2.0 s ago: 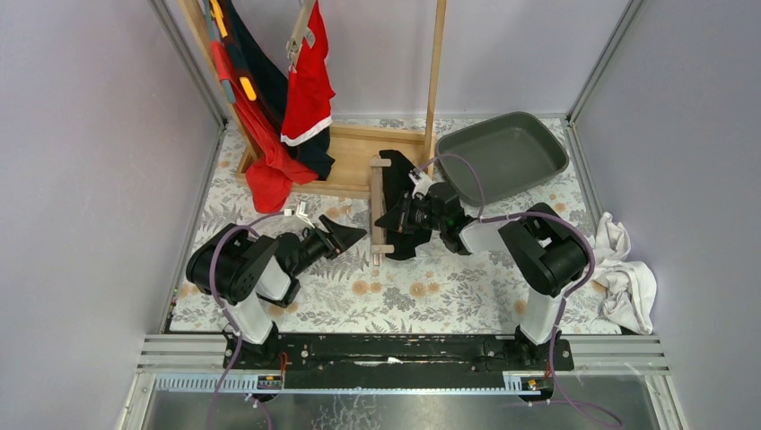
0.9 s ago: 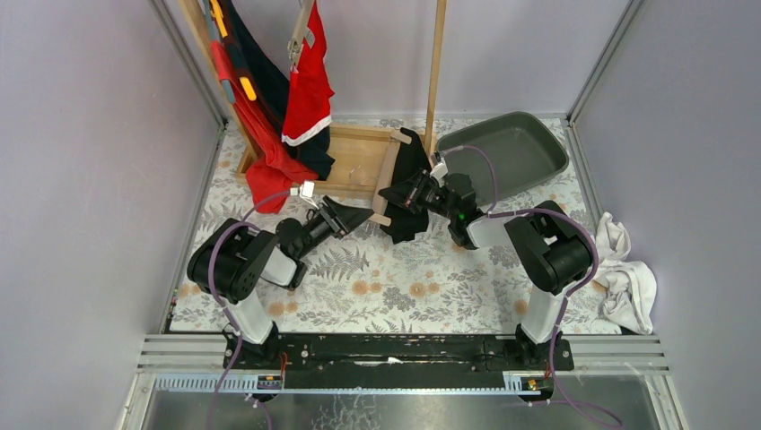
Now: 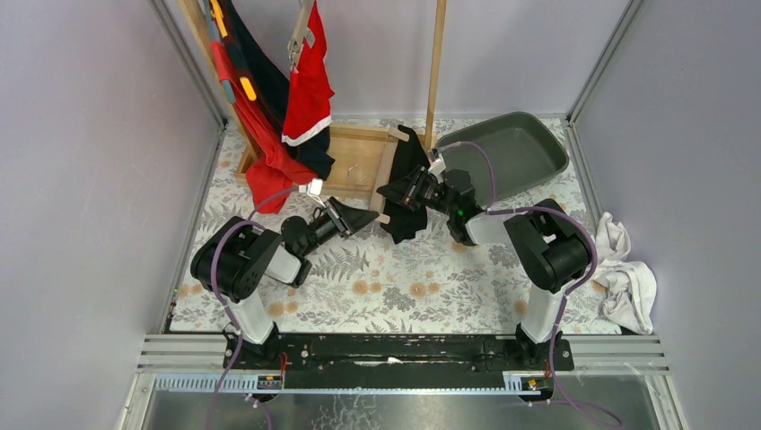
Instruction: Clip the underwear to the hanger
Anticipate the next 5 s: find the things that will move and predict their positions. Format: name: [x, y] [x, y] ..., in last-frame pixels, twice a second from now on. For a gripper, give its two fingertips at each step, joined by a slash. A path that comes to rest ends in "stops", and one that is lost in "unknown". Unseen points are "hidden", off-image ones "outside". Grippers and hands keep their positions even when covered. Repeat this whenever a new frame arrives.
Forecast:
robot's right gripper: [379, 189]/[380, 191] [383, 186]/[392, 192] [384, 186]/[393, 190] [381, 192]/[389, 197] [382, 188]/[382, 188] [384, 188]/[384, 189] [385, 186]/[386, 187] [389, 185]/[395, 190] [404, 195]/[417, 198] [402, 225]/[417, 228] [397, 220]/[412, 224]

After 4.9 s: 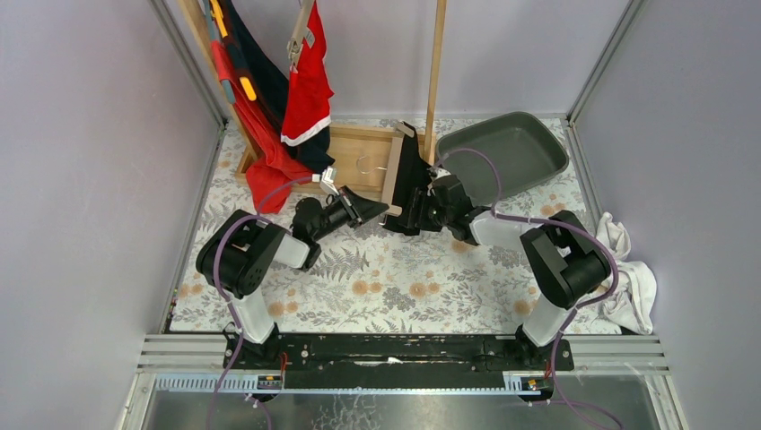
robot's right gripper: [398, 221]/[413, 224] [393, 218]/[408, 223] [403, 220]/[403, 220] [414, 212]/[428, 214] [409, 217]/[425, 222] [399, 231]/[414, 238] [398, 227]/[411, 234] [403, 227]/[406, 229] [412, 232]/[412, 232] [407, 227]/[407, 227] [407, 227]/[407, 227]

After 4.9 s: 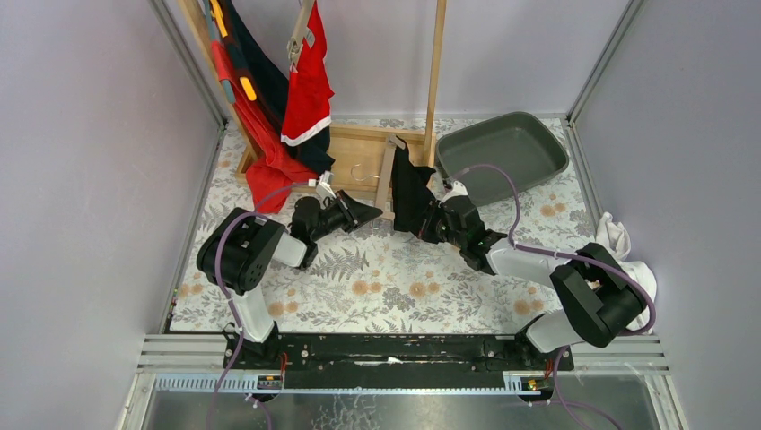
robot's right gripper: [407, 227]/[407, 227] [406, 227]/[406, 227] [407, 235]/[407, 235] [404, 238]/[411, 238] [408, 225]/[422, 221] [405, 234]/[416, 221] [406, 241]/[411, 225] [399, 252]/[400, 235] [398, 244]/[398, 231] [399, 233]/[399, 229] [398, 227]/[398, 227]

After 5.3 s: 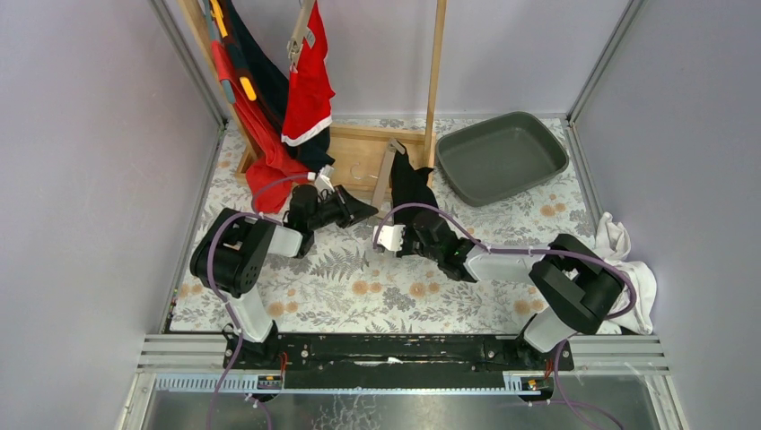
robot's right gripper: [402, 231]/[402, 231] [403, 228]/[403, 228] [403, 223]/[403, 223] [398, 214]/[398, 214] [394, 215]/[394, 215] [391, 218]/[391, 218] [392, 221]/[392, 221] [390, 223]/[390, 223] [385, 227]/[385, 227] stops

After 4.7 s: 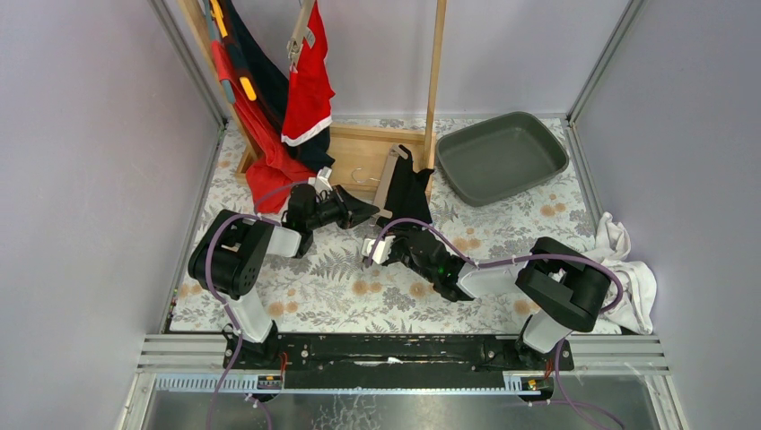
wooden clip hanger: [385, 182] [386, 184] [387, 189] [387, 192] [386, 193] [387, 193] [389, 187] [385, 169] [381, 151] [383, 127] [384, 69]
black underwear: [408, 192] [408, 194] [408, 197] [408, 197] [408, 197] [408, 197] [408, 196] [401, 185] [395, 175] [390, 156] [387, 103]
robot's left gripper: [377, 209]/[377, 208] [377, 210]/[378, 209] [377, 211]/[379, 206] [378, 213]/[381, 208] [380, 209]/[382, 204] [382, 209]/[384, 204] [387, 207]/[387, 206] [384, 199]/[384, 199] [378, 173]/[379, 173] [375, 146]/[375, 146] [377, 93]/[377, 93]
robot's right gripper: [384, 228]/[384, 228] [384, 228]/[384, 228] [383, 230]/[383, 230] [387, 230]/[387, 230] [390, 231]/[390, 231] [390, 234]/[390, 234] [389, 236]/[389, 236] [393, 233]/[400, 219] [421, 225]/[443, 206] [435, 218]/[462, 205] [435, 217]/[464, 204]

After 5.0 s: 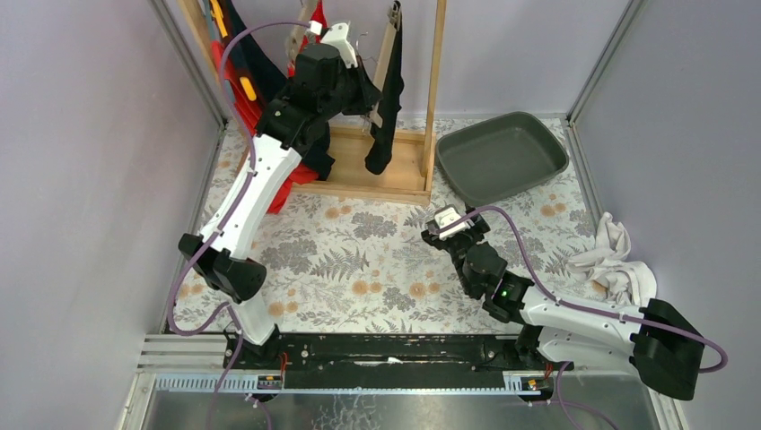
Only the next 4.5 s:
wooden clip hanger: [384, 64] [385, 63] [372, 30] [366, 16] [359, 10] [356, 13] [349, 20] stops
black underwear: [386, 99] [389, 97] [382, 62] [377, 42] [375, 33] [368, 54] [354, 71] [349, 71] stops
red underwear with white trim: [306, 69] [307, 71] [311, 81] [312, 84] [312, 82] [309, 81] [308, 83] [302, 80] [295, 75] [295, 77]
robot's left gripper: [377, 92]/[378, 92] [377, 90]/[377, 90] [365, 55]/[365, 55] [357, 32]/[357, 32] [354, 22]/[354, 22] [347, 17]/[359, 17] [334, 9]/[363, 9] [335, 43]/[378, 50] [363, 131]/[396, 150] [380, 174]/[409, 194]
robot's right gripper: [435, 217]/[464, 204] [433, 219]/[461, 205] [432, 220]/[459, 206] [429, 224]/[455, 209] [428, 225]/[454, 210] [428, 224]/[454, 210] [428, 224]/[454, 209] [426, 223]/[460, 207] [421, 226]/[456, 216] [474, 204]/[507, 217]

